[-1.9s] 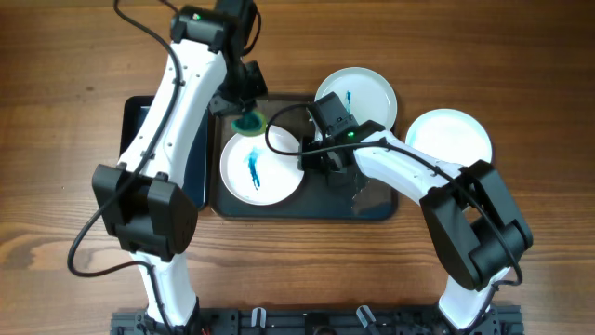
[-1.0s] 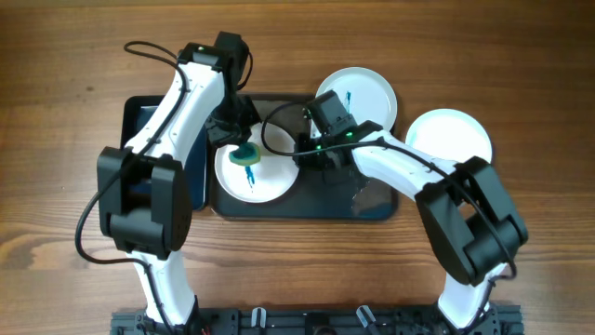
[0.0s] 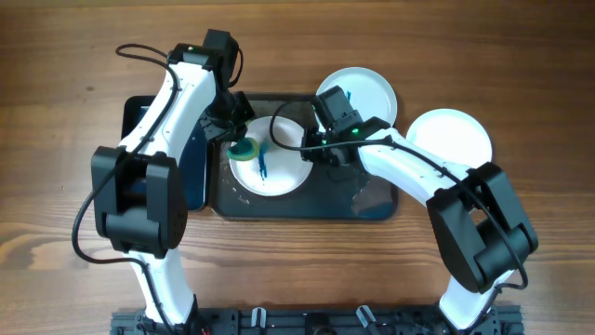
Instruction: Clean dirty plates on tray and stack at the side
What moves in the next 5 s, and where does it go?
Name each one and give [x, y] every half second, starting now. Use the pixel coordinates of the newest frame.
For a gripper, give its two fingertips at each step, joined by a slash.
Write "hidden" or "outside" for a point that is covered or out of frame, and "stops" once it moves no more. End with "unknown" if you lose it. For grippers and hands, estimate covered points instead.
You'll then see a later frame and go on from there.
green and yellow sponge: [243, 148] [243, 148] [243, 148] [243, 148] [243, 148] [243, 150] [251, 169] [268, 174] [252, 177] [267, 170] [249, 170]
robot's left gripper: [240, 139]/[241, 138] [241, 138]/[241, 138] [241, 137]/[241, 137] [241, 137]/[241, 137] [241, 138]/[241, 138] [241, 139]/[241, 139] [250, 164]/[250, 164] [282, 167]/[282, 167] [249, 167]/[249, 167] [272, 158]/[272, 158] [243, 159]/[243, 159]
robot's right gripper: [302, 148]/[313, 150] [294, 151]/[305, 152] [301, 147]/[314, 146] [317, 148]/[330, 147] [309, 150]/[322, 150] [304, 154]/[305, 154] stops

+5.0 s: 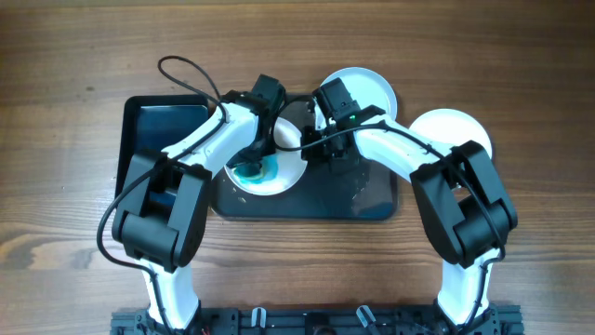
green and yellow sponge: [249, 170] [263, 167] [275, 166] [280, 175] [250, 177] [265, 181] [267, 168] [251, 153] [234, 143] stops
white plate with short blue smear: [266, 155] [265, 155] [265, 155] [263, 158] [263, 159] [265, 161] [266, 155] [266, 158] [277, 165] [289, 159] [299, 151]
robot's left gripper: [243, 159]/[243, 159] [286, 159]/[287, 159] [254, 152]/[255, 152] [287, 168]/[287, 168] [240, 163]/[240, 163] [265, 174]/[266, 174] [274, 154]/[275, 154] [249, 132]/[250, 132] [228, 132]/[228, 132] stops
robot's right gripper: [304, 153]/[305, 153] [305, 153]/[305, 153] [303, 153]/[303, 153] [302, 155]/[302, 155] [302, 154]/[302, 154] [302, 155]/[303, 155] [306, 151]/[306, 151] [305, 155]/[305, 155] [315, 162]/[316, 162] [343, 140]/[343, 140] [337, 133]/[337, 133]

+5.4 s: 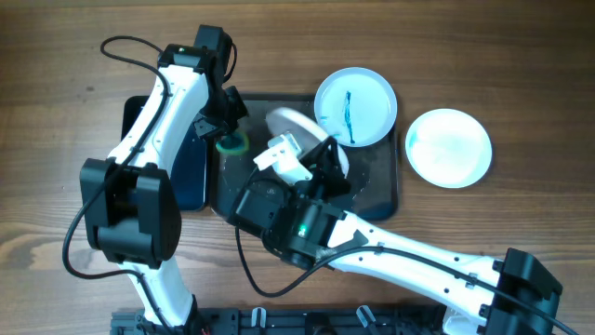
white plate with short blue smear: [307, 144] [354, 120] [456, 110] [461, 135] [450, 147] stops
robot's right gripper: [331, 142]/[332, 141] [389, 130]/[389, 130] [511, 137]/[511, 138] [495, 161]/[495, 161] [477, 160]/[486, 167] [387, 102]/[406, 104] [381, 129]/[395, 132] [379, 135]/[385, 136] [368, 140]/[369, 140] [349, 147]/[356, 147] [349, 138]/[358, 139]

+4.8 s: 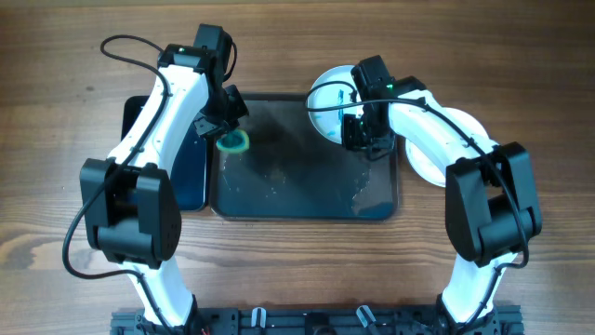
white plate with long blue streak: [350, 105] [349, 105] [350, 103] [366, 103] [377, 109] [378, 110] [378, 110] [378, 110] [373, 110] [367, 112] [362, 118]
robot's right gripper: [348, 146]/[356, 146] [350, 128]/[361, 129] [343, 143]/[354, 144] [337, 143]/[349, 144] [339, 146]/[350, 146] [398, 112]/[413, 117] [413, 130]/[425, 135] [407, 134]/[418, 138] [399, 134]/[405, 136] [397, 136]/[397, 136] [362, 159]/[362, 159]

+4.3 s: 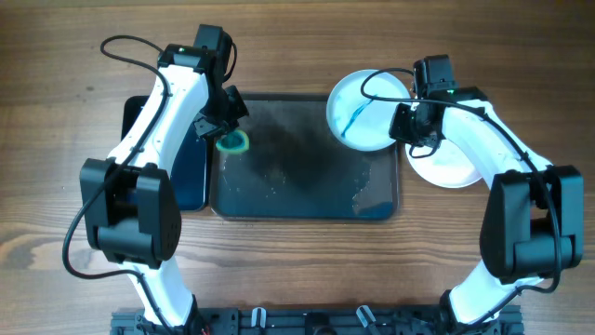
white plate with long blue streak: [369, 110] [364, 115] [359, 121] [350, 127] [329, 138] [310, 146] [312, 145] [317, 147] [319, 147] [318, 147] [308, 153]
robot's right gripper: [401, 134]/[403, 135] [386, 144]/[386, 144] [339, 165]/[353, 162] [325, 125]/[332, 125] [289, 153]/[296, 152] [295, 149]/[303, 149] [337, 138]/[351, 140] [339, 145]/[350, 147] [342, 142]/[359, 141] [349, 142]/[362, 138] [343, 146]/[343, 145]

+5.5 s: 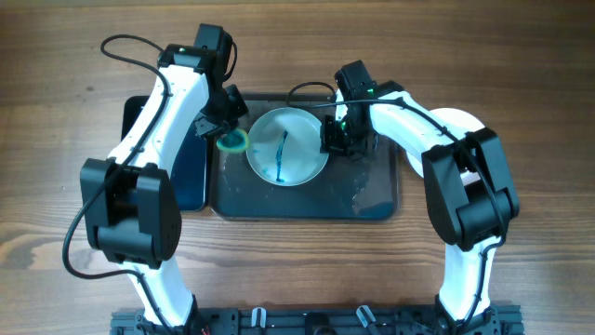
green and yellow sponge: [233, 140] [259, 154] [279, 165] [277, 164] [277, 163] [278, 159] [278, 159] [285, 165] [273, 179] [288, 182] [276, 175]
white plate with long blue streak: [287, 146] [287, 146] [286, 147] [287, 149] [287, 151] [287, 155] [286, 158] [285, 164] [282, 168] stops
robot's left gripper: [230, 129]/[230, 129] [255, 144]/[255, 144] [280, 154]/[280, 154] [259, 154]/[259, 154] [276, 149]/[276, 149] [269, 141]/[270, 141] [289, 145]/[289, 145] [281, 153]/[281, 153] [284, 170]/[284, 170] [284, 174]/[284, 174] [281, 162]/[281, 162]
robot's right gripper: [323, 151]/[327, 152] [324, 151]/[325, 152] [324, 151]/[325, 152] [322, 153]/[323, 153] [325, 161]/[325, 161] [324, 163]/[324, 164] [324, 164]/[325, 164] [322, 165]/[323, 165] stops

